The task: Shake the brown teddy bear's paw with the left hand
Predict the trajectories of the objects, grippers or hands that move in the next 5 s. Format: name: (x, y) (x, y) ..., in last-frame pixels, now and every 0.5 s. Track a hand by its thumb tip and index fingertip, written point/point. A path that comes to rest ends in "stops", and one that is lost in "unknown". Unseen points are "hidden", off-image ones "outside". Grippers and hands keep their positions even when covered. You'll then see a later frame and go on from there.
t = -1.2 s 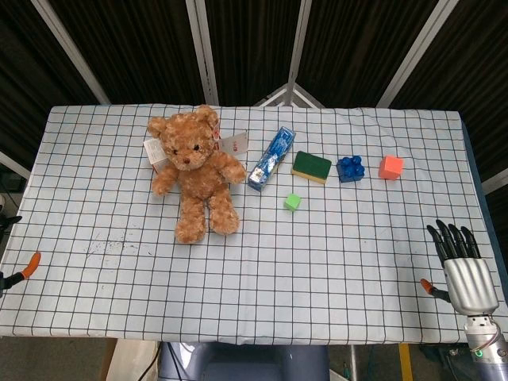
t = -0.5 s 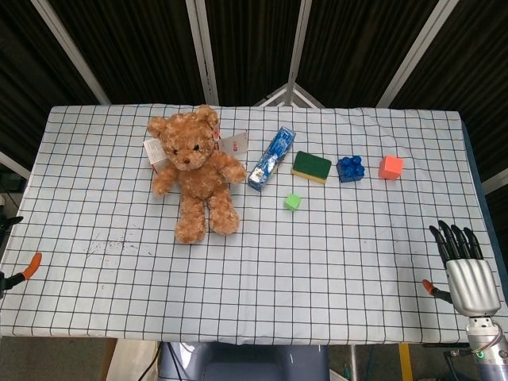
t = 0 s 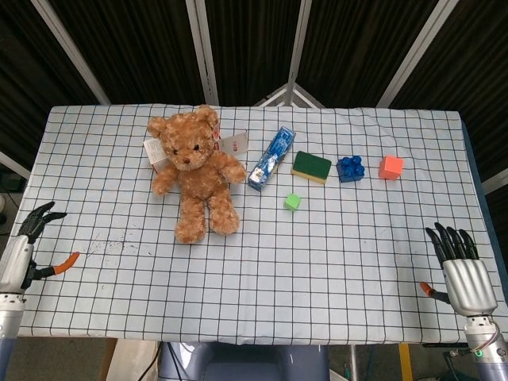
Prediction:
left robot hand: (78, 253)/(66, 214) (121, 216)/(112, 189) (145, 211)/(134, 189) (157, 205)/(148, 184) (161, 198)/(147, 178) (164, 195)/(150, 177) (170, 194)/(154, 177) (170, 193)/(155, 177) (165, 191)/(153, 178) (163, 188)/(151, 175) (159, 187)/(149, 174)

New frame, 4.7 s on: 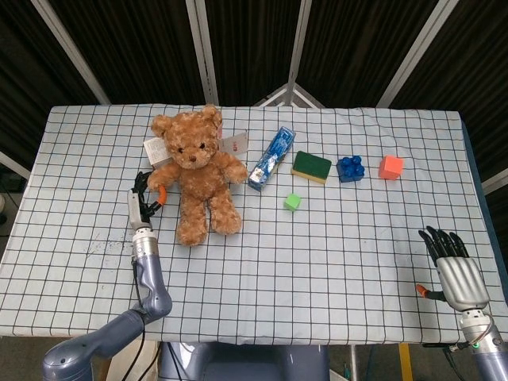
brown teddy bear: (199, 172) (196, 173) (194, 173) (190, 175) stops
left robot hand: (162, 187)/(151, 173) (158, 186)/(147, 174) (156, 183)/(145, 170) (152, 185)/(141, 172) (155, 183)/(145, 170) (152, 187)/(142, 174) (153, 187)/(143, 173) (154, 186)/(143, 172) (155, 184)/(146, 169) (154, 187)/(128, 160) (74, 202)/(52, 176)

